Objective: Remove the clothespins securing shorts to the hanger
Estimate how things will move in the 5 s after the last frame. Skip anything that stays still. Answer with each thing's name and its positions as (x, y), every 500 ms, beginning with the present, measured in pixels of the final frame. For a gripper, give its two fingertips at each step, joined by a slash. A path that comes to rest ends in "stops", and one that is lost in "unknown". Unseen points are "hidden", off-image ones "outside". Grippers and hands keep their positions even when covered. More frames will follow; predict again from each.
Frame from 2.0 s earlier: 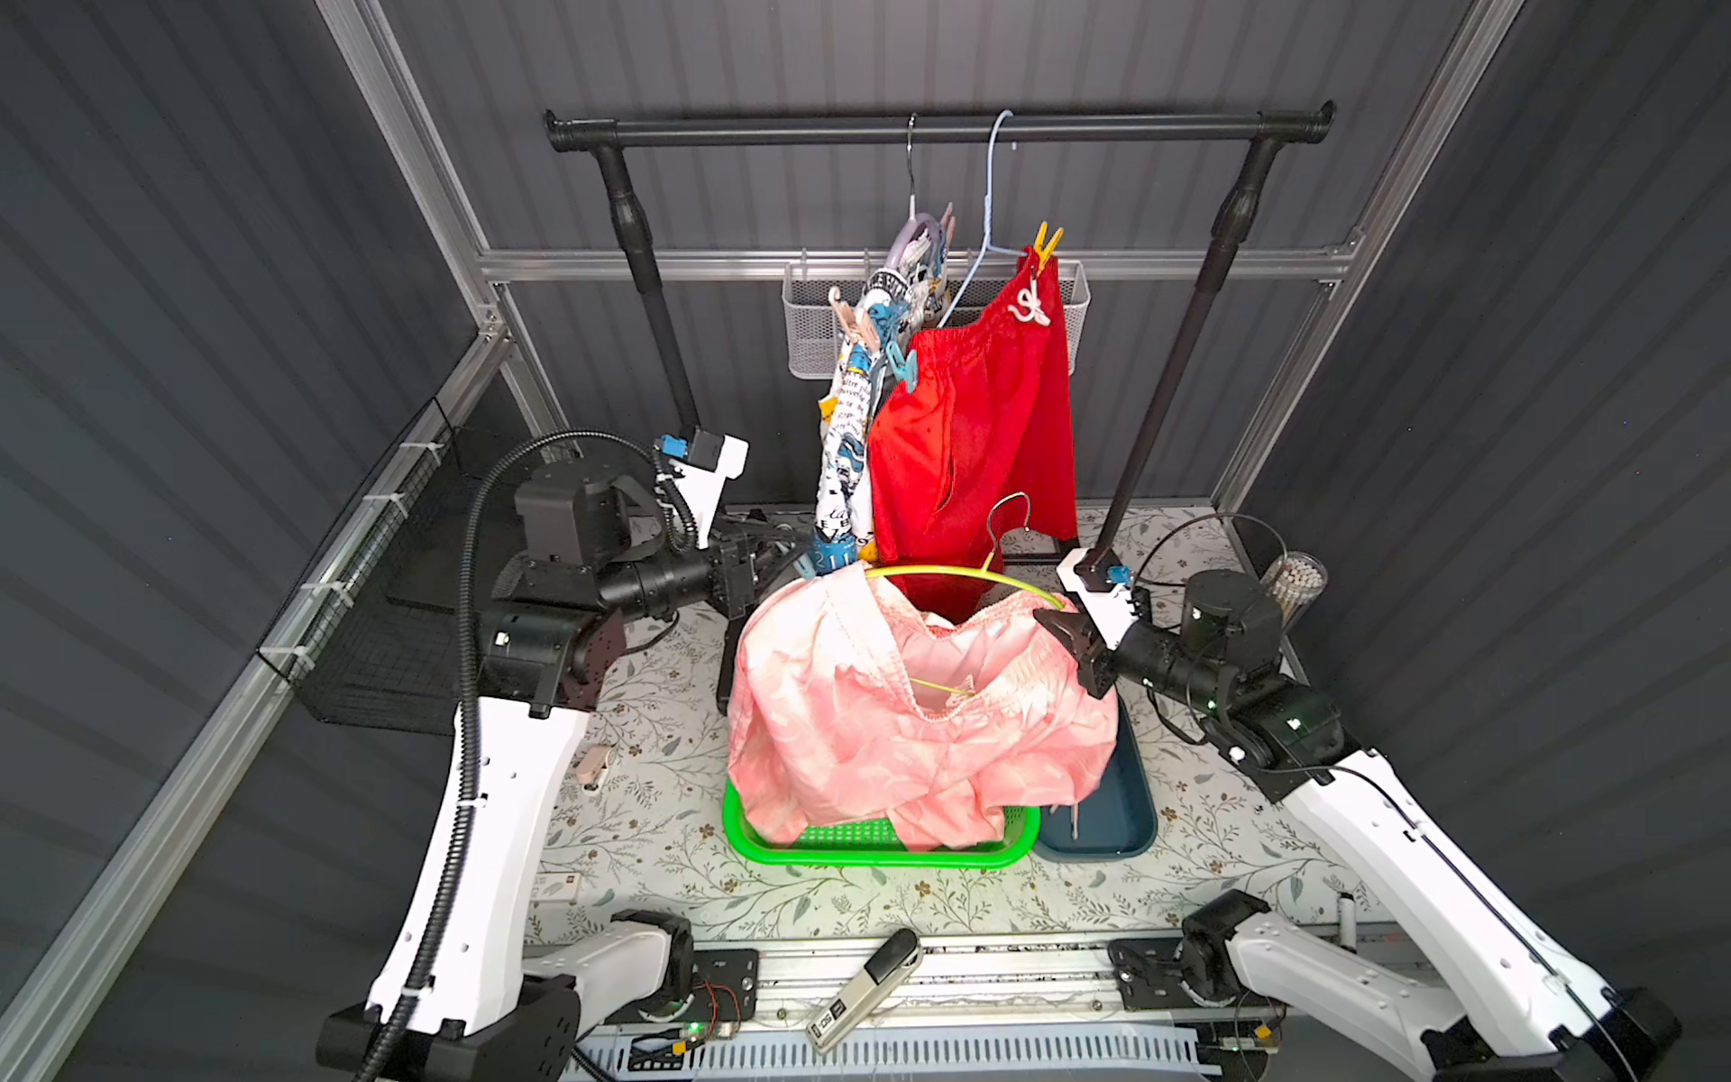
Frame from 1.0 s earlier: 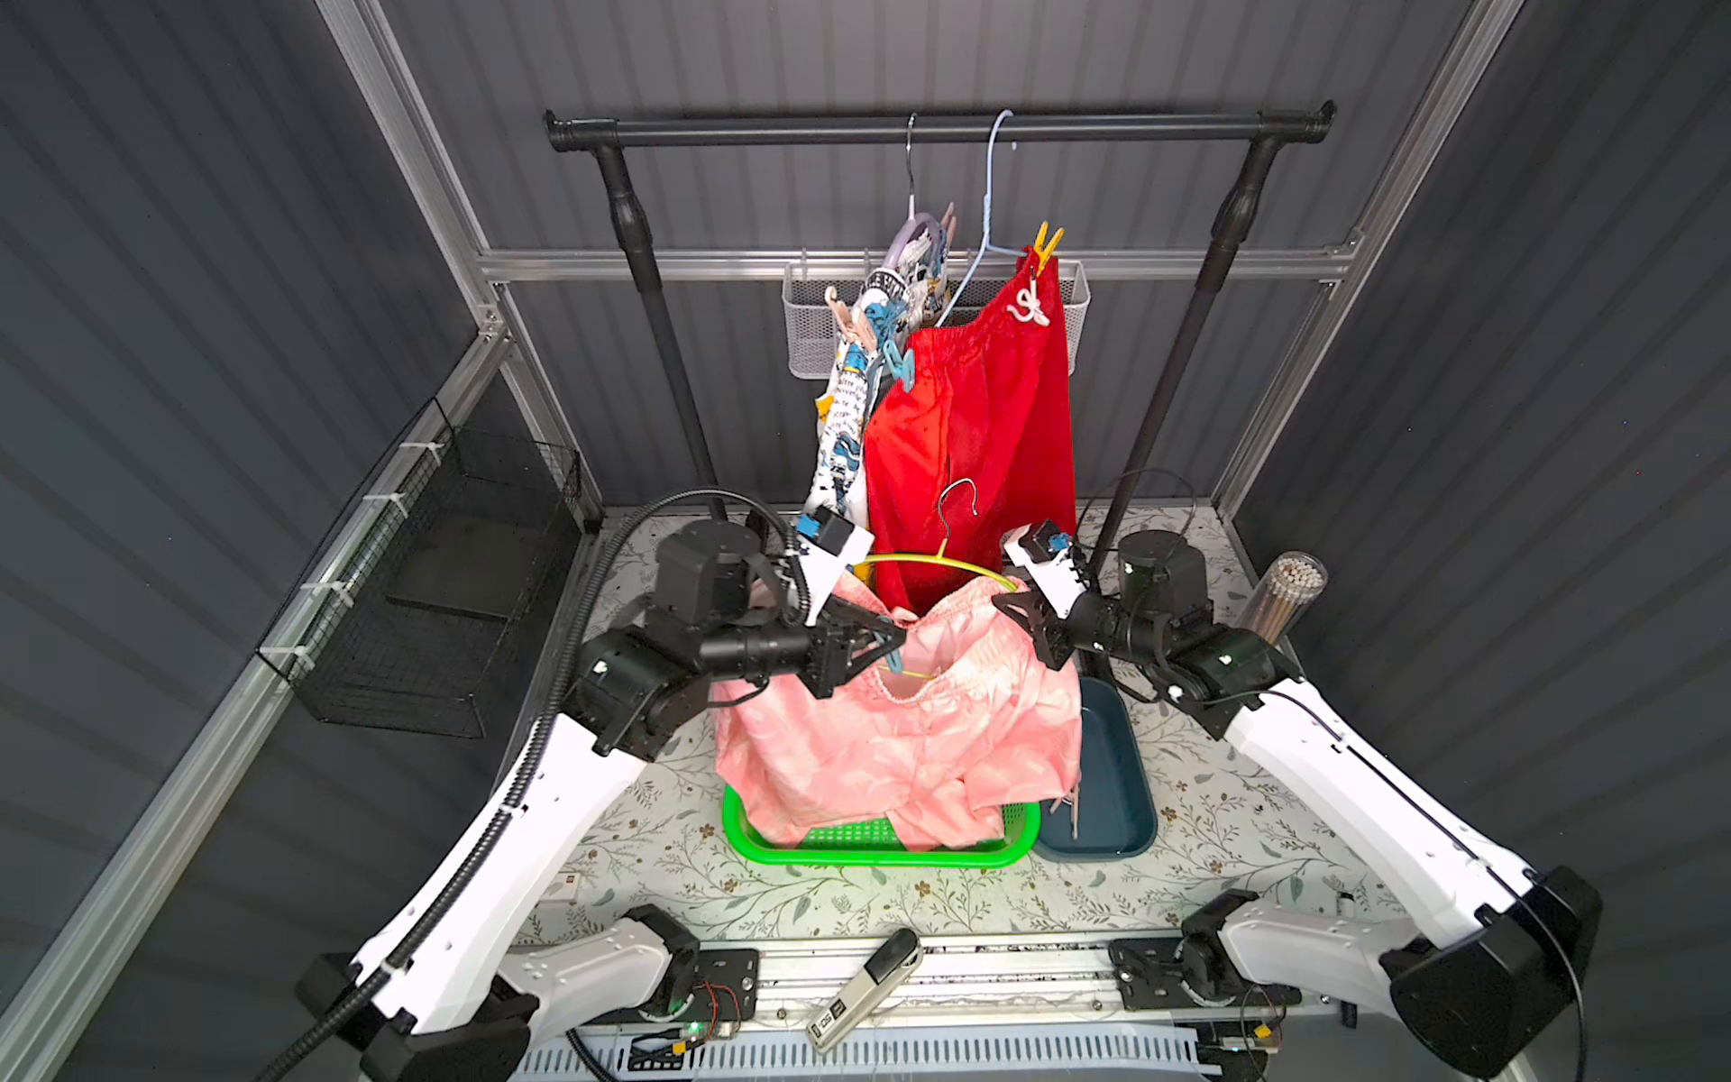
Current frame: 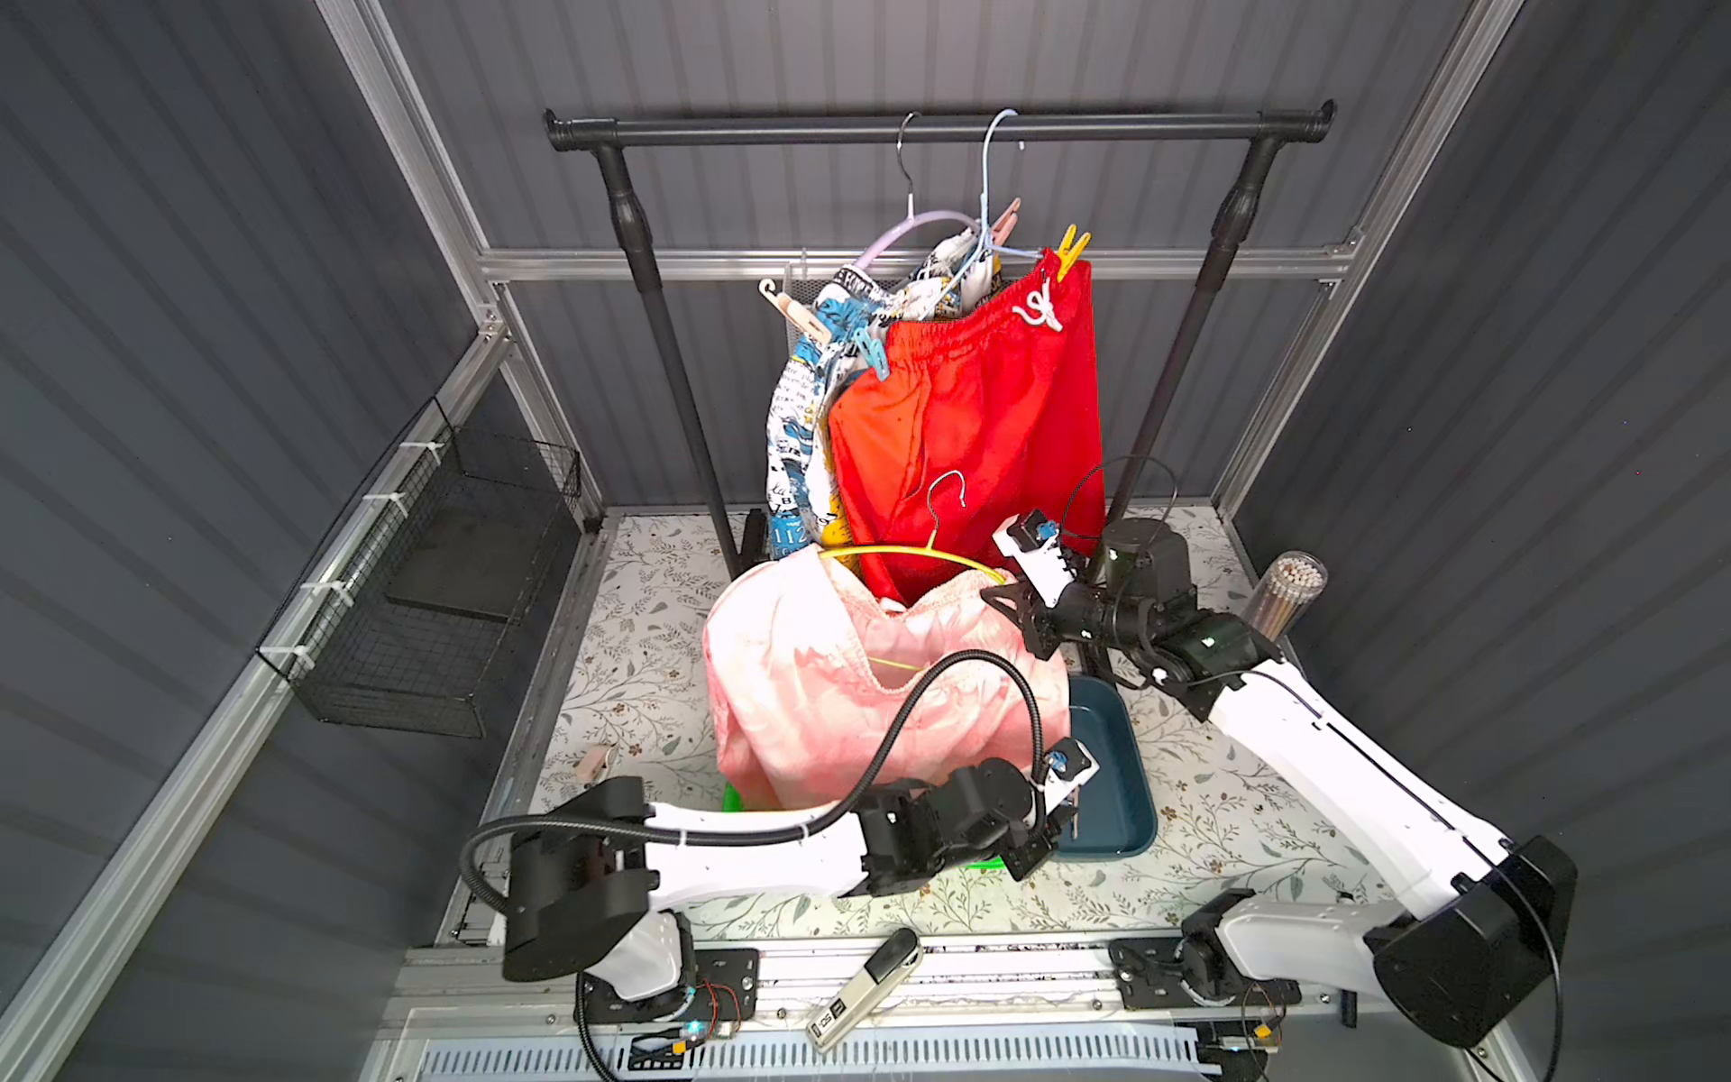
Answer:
pink shorts: (884, 695) (884, 696) (882, 697) (880, 698) (882, 700) (889, 706) (903, 721) stops
yellow-green hanger: (914, 579) (914, 580) (914, 583) (914, 586) (916, 588) (922, 592) (928, 609) stops
left gripper: (1077, 811)/(1066, 828) (1103, 820)/(1092, 840) (1116, 824)/(1101, 850) (1120, 822)/(1102, 851) (1084, 814)/(1065, 843) (993, 799)/(974, 826) (929, 699)/(908, 717) (898, 638)/(878, 653) (893, 615)/(875, 630) (889, 608)/(873, 622) (824, 602)/(814, 615)
right gripper: (982, 590)/(984, 601) (982, 590)/(984, 601) (982, 592)/(984, 603) (982, 594)/(984, 605) (985, 596)/(987, 607) (992, 598)/(995, 609) (1000, 613)/(1003, 624) (1006, 618)/(1009, 629) (1012, 619)/(1014, 630) (1022, 624)/(1025, 635) (1026, 625)/(1029, 636)

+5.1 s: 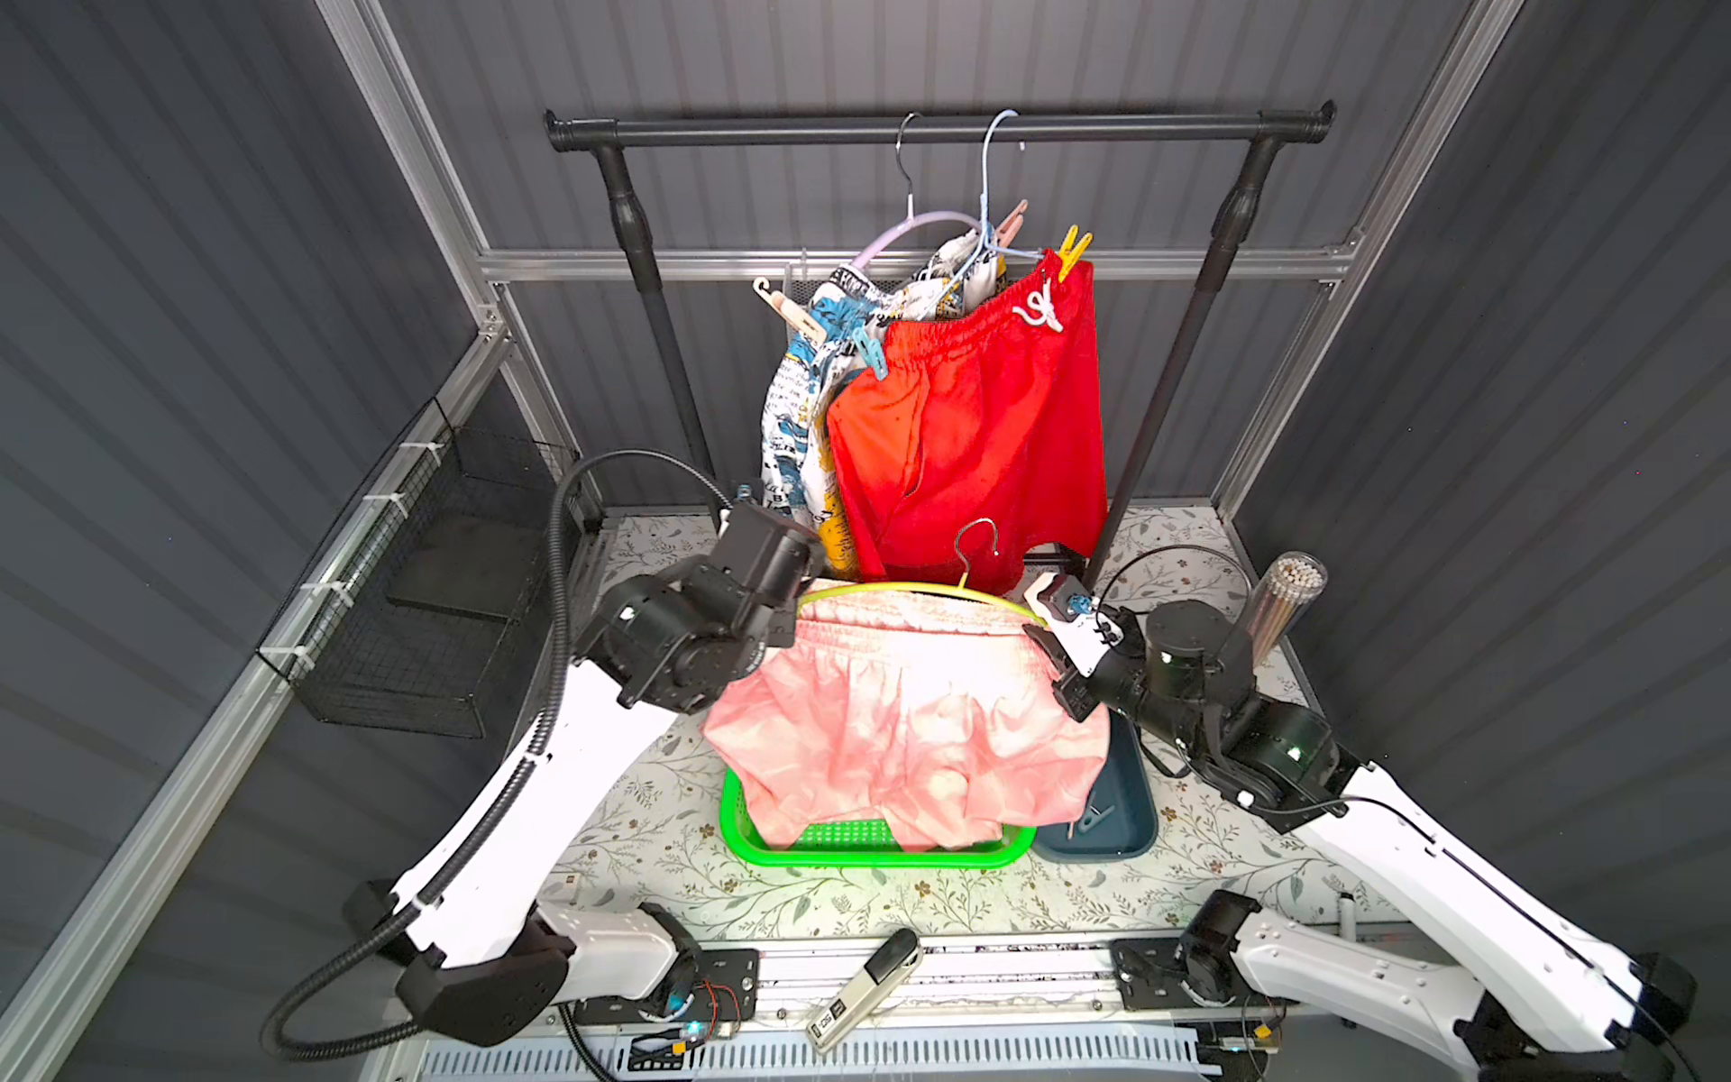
pink shorts: (909, 720) (903, 722) (903, 720) (921, 731) (939, 743) (957, 755) (941, 755) (937, 750) (942, 743) (944, 745) (935, 757)
yellow-green hanger: (925, 614) (914, 609) (912, 592) (914, 595) (917, 598) (920, 601) (881, 617) (861, 618) (867, 610) (875, 615) (851, 644)
left gripper: (803, 601)/(795, 614) (749, 614)/(747, 628) (741, 609)/(738, 625) (749, 614)/(739, 643) (757, 619)/(740, 661) (765, 625)/(741, 679) (737, 618)/(715, 677) (712, 656)/(691, 715) (720, 646)/(697, 704) (750, 629)/(722, 687) (778, 649)/(746, 697)
right gripper: (1025, 625)/(1028, 636) (1022, 622)/(1025, 633) (1025, 606)/(1028, 617) (1032, 609)/(1033, 619) (1040, 611)/(1039, 622) (1047, 614)/(1044, 625) (1004, 614)/(1001, 625) (985, 604)/(982, 615) (993, 595)/(990, 606) (1000, 598)/(998, 609) (972, 618)/(970, 629)

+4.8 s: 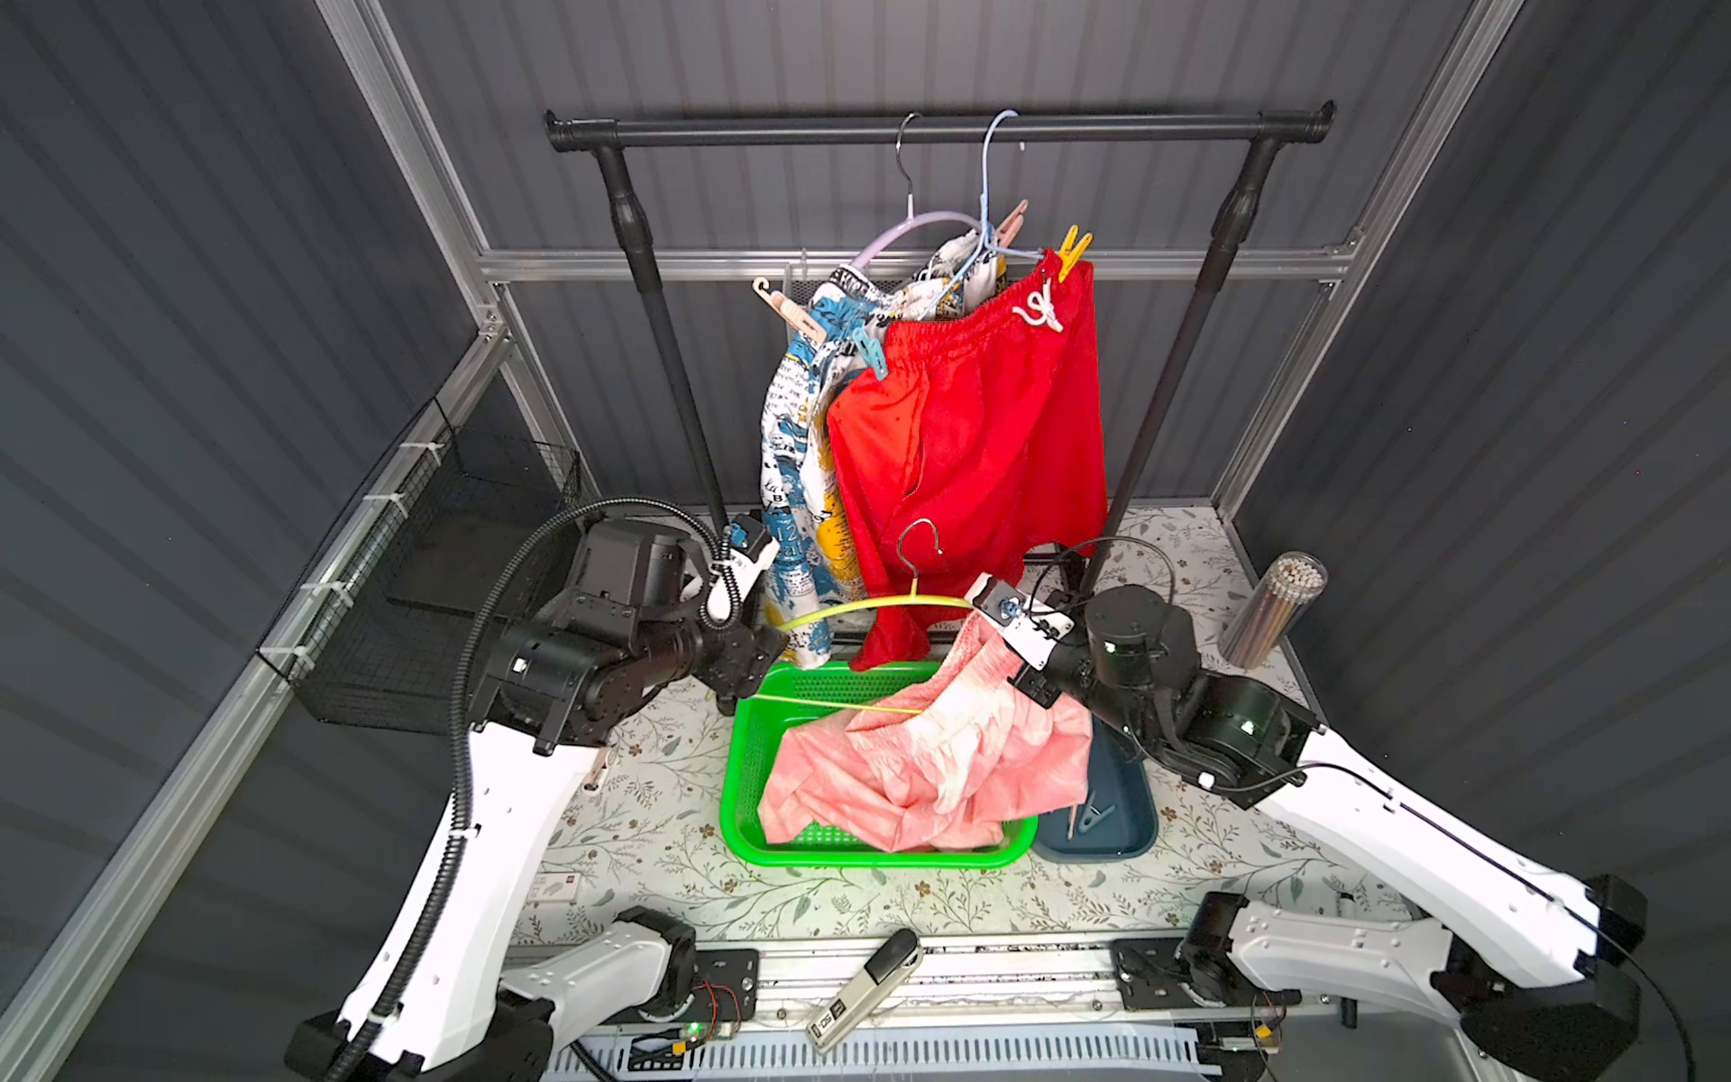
pink shorts: (941, 755) (926, 760) (915, 764) (913, 758) (906, 728) (912, 728) (923, 741) (921, 753) (896, 763) (881, 771) (876, 778)
yellow-green hanger: (865, 636) (830, 656) (804, 675) (792, 679) (784, 655) (787, 646) (798, 619) (738, 538) stops
left gripper: (787, 638)/(749, 695) (763, 664)/(742, 699) (744, 689)/(733, 709) (734, 699)/(723, 718) (744, 679)/(733, 698) (738, 684)/(728, 703) (702, 684)/(691, 703) (645, 658)/(632, 671) stops
right gripper: (987, 614)/(984, 625) (950, 624)/(947, 635) (920, 637)/(919, 648) (904, 627)/(904, 638) (887, 601)/(887, 611) (928, 582)/(928, 592) (973, 577)/(973, 588) (958, 596)/(958, 606) (859, 618)/(859, 629) (796, 651)/(796, 662) (801, 694)/(801, 708)

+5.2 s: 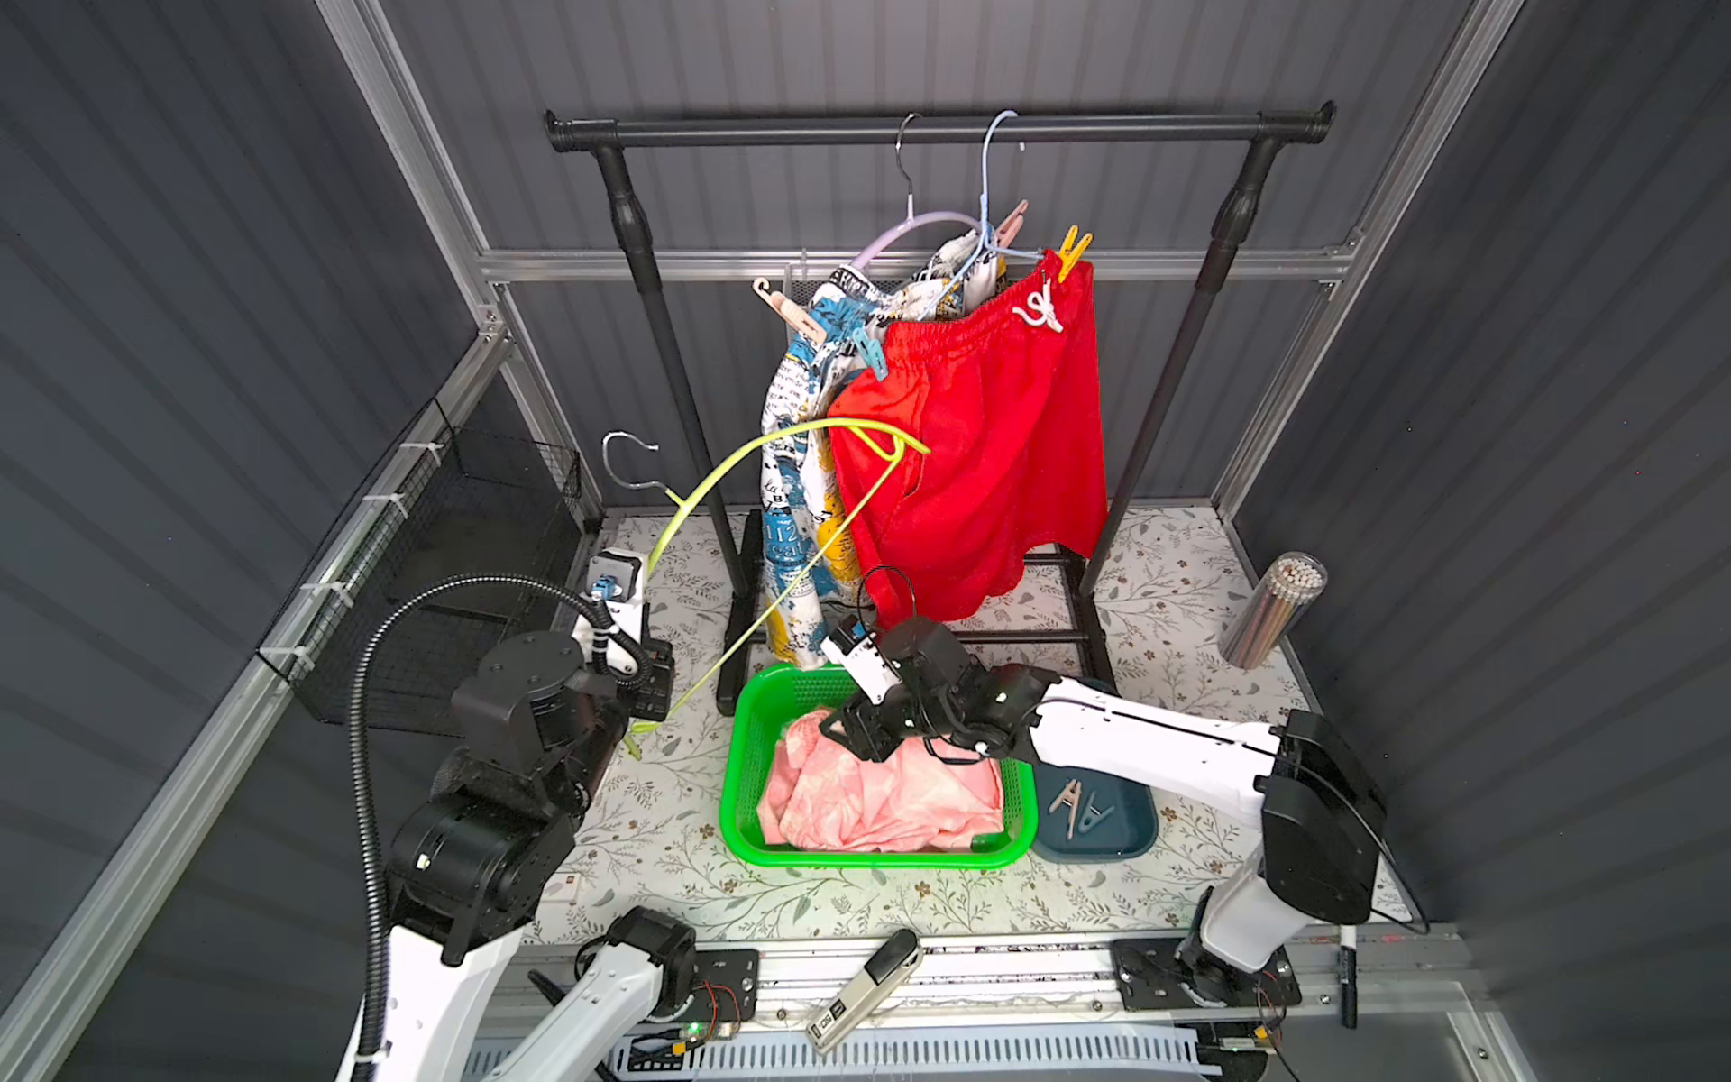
yellow-green hanger: (752, 530) (779, 544) (827, 594) (854, 653) (874, 678) (878, 678) (895, 683) (910, 682) (912, 679) (875, 670) (856, 636)
left gripper: (660, 652)/(646, 663) (681, 649)/(668, 663) (725, 657)/(712, 673) (764, 687)/(750, 703) (782, 701)/(769, 717) (792, 704)/(779, 719) (819, 715)/(811, 728) (837, 721)/(828, 735) (829, 720)/(821, 733) (785, 715)/(777, 729) (736, 690)/(724, 708)
right gripper: (825, 717)/(825, 733) (887, 684)/(906, 722) (1013, 587)/(1045, 646) (990, 593)/(1027, 644) (974, 625)/(1025, 665) (981, 647)/(1026, 678) (1006, 649)/(1027, 674) (1030, 638)/(1039, 655) (1035, 626)/(1044, 643) (1015, 616)/(1032, 668) (1045, 570)/(1015, 625)

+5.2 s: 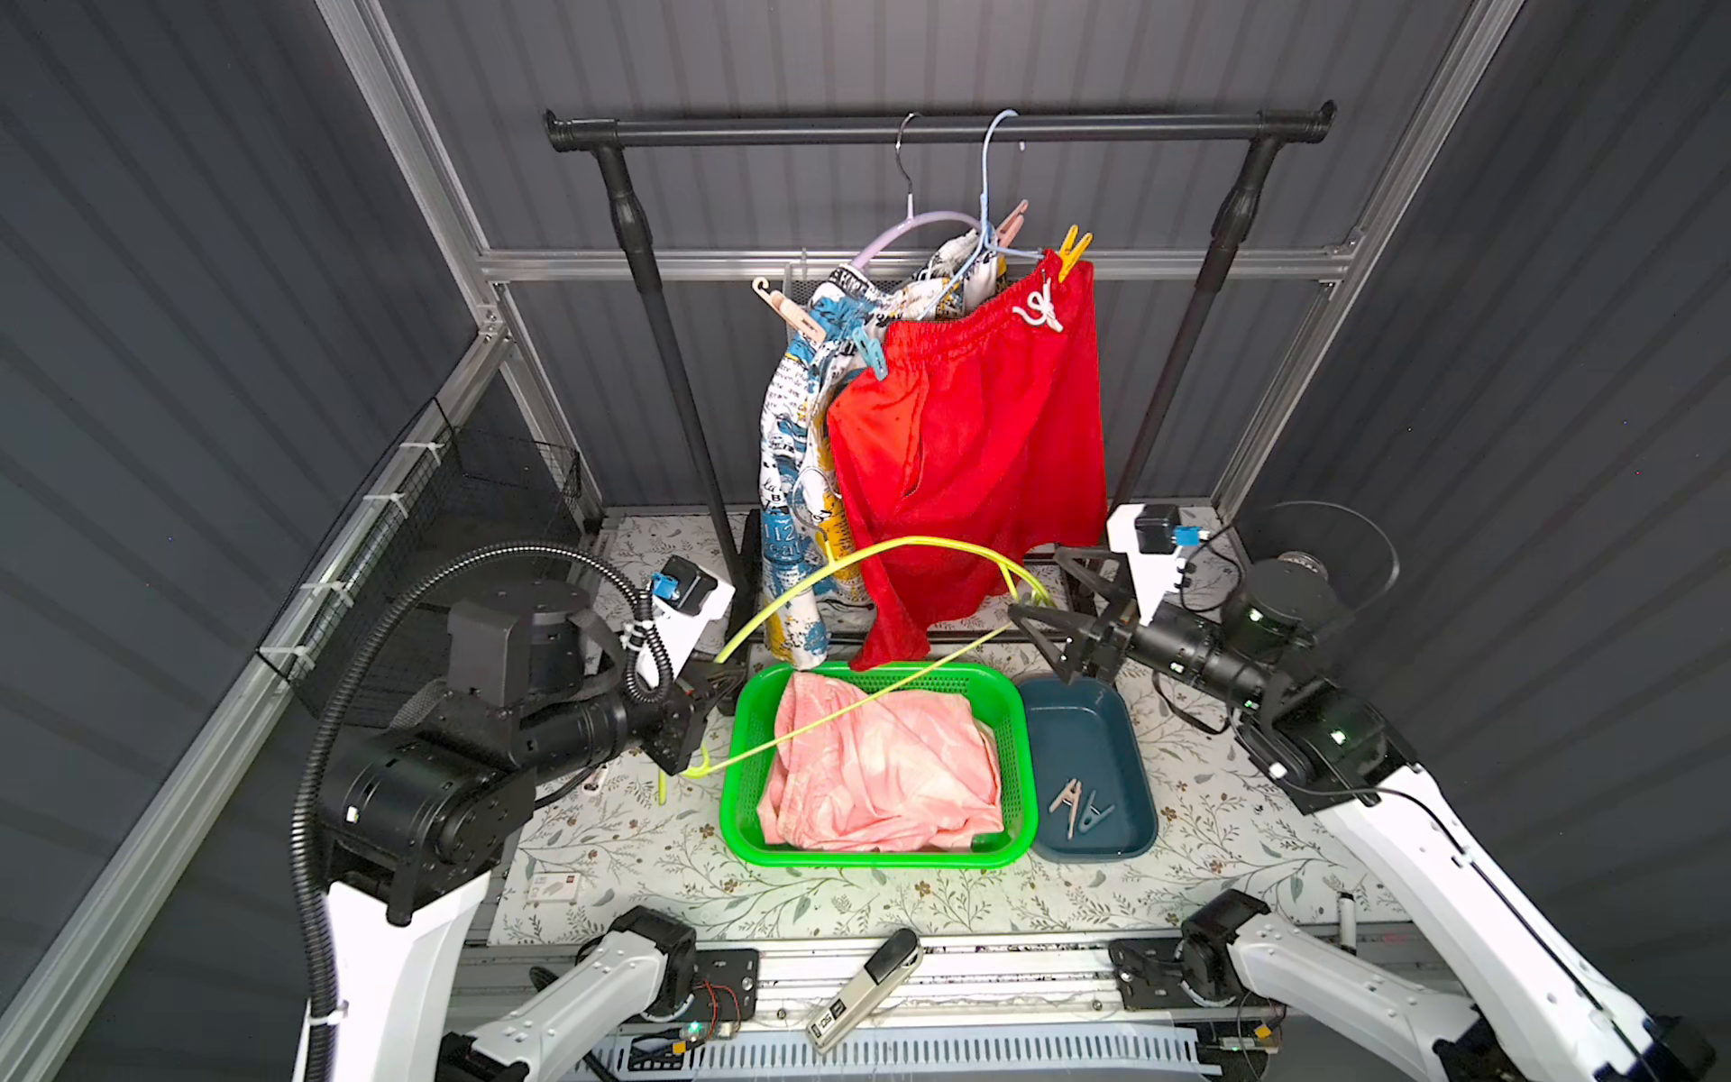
yellow-green hanger: (849, 625) (748, 574) (626, 504) (613, 407) (724, 305) (720, 232) (719, 233) (690, 270) (687, 286) (693, 290) (701, 282)
left gripper: (719, 682)/(706, 701) (644, 658)/(629, 675) (548, 653)/(527, 665) (564, 562)/(542, 572) (692, 389)/(675, 396) (714, 323)/(698, 328) (711, 319)/(695, 325) (719, 413)/(677, 420) (690, 468)/(645, 476) (689, 471)/(646, 475) (770, 401)/(728, 397)
right gripper: (1055, 555)/(1009, 611) (1061, 570)/(1011, 611) (1058, 589)/(1011, 630) (1053, 600)/(1006, 635) (1060, 596)/(1011, 626) (1060, 576)/(1009, 606) (1060, 573)/(1006, 603) (1060, 578)/(1006, 605) (1049, 583)/(995, 610) (1040, 590)/(987, 617) (1047, 597)/(995, 626)

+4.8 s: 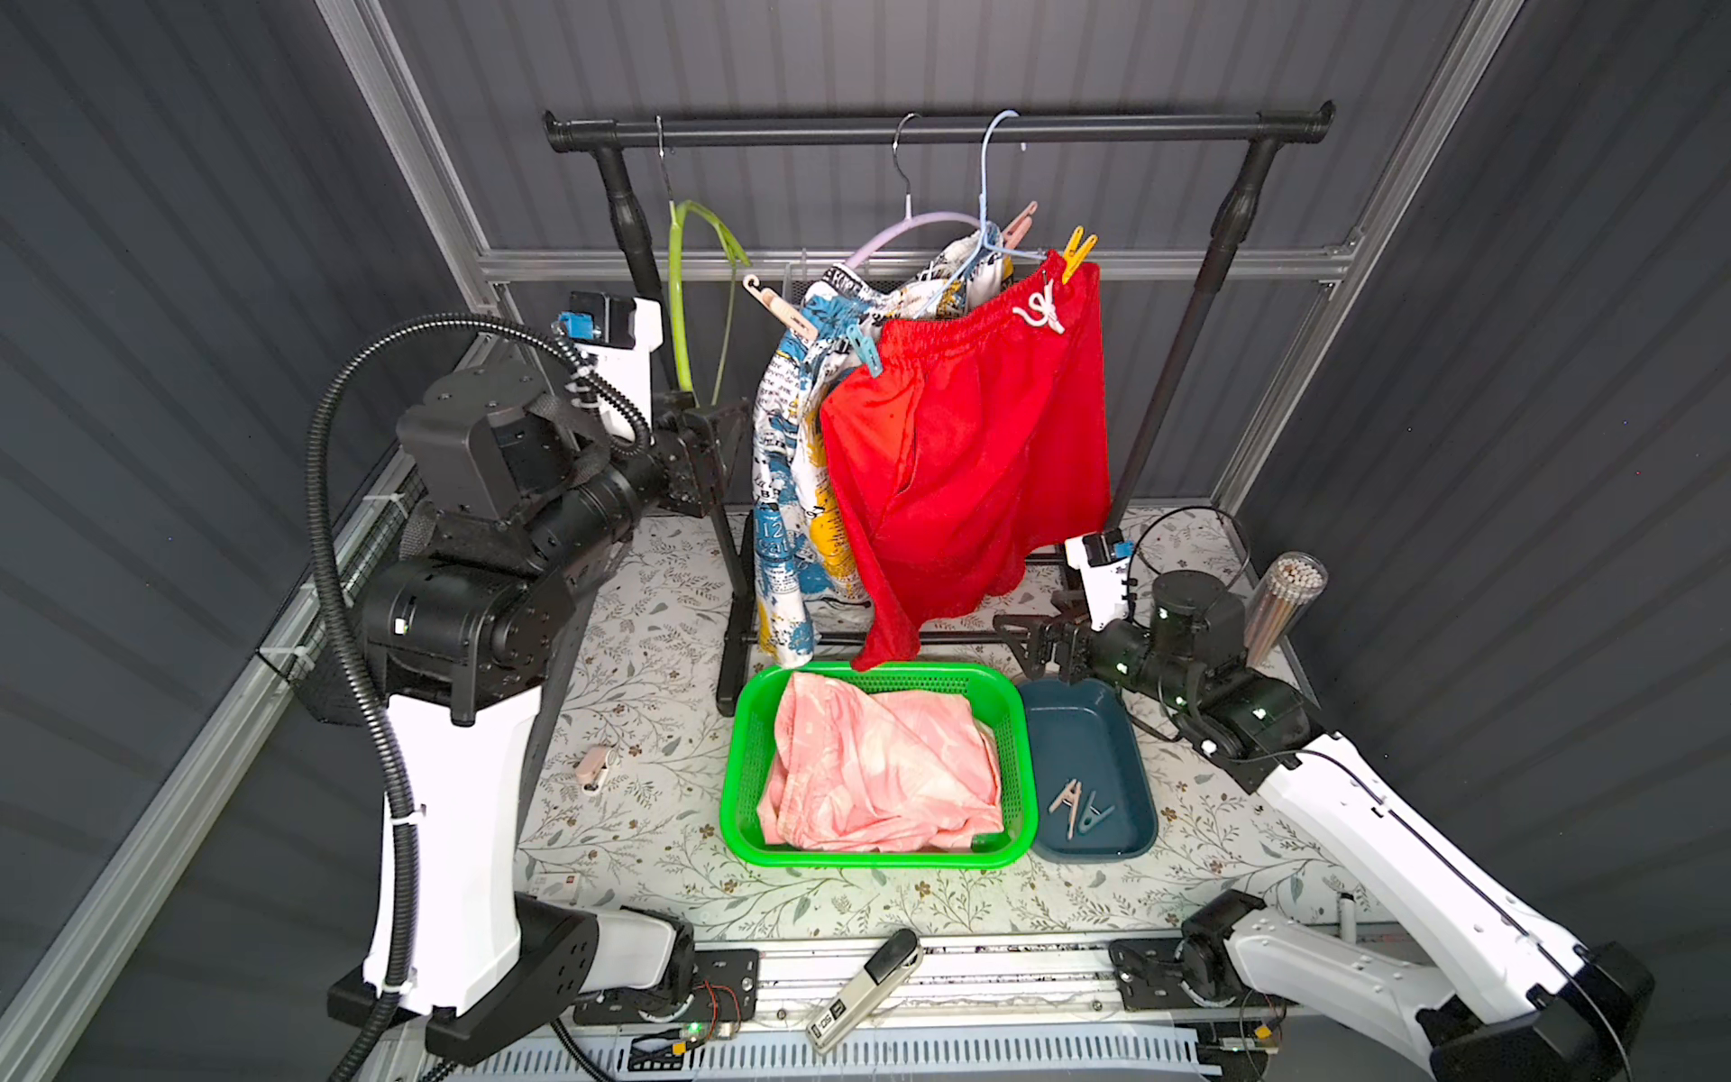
patterned shorts: (860, 436) (858, 436) (855, 433) (860, 435) (865, 430) (868, 430) (875, 416) (856, 407) (820, 434) (776, 467) (736, 501)
lilac hanger: (909, 243) (909, 243) (909, 243) (909, 243) (914, 241) (915, 237) (908, 223) (873, 213) (824, 228) (764, 252) (691, 276)
left gripper: (747, 411)/(701, 408) (796, 389)/(760, 384) (822, 374)/(792, 366) (825, 356)/(803, 350) (830, 349)/(816, 344) (832, 344)/(821, 337) (828, 340)/(818, 332) (798, 344)/(786, 336) (748, 377)/(735, 371) (684, 425)/(667, 421) (601, 492)/(580, 491)
right gripper: (1044, 595)/(993, 622) (1050, 599)/(998, 630) (1052, 603)/(1001, 633) (1047, 608)/(996, 641) (1047, 609)/(995, 641) (1047, 609)/(995, 641) (1046, 610)/(994, 641) (1043, 610)/(992, 639) (1040, 607)/(989, 633) (1030, 602)/(979, 623) (1004, 594)/(958, 613)

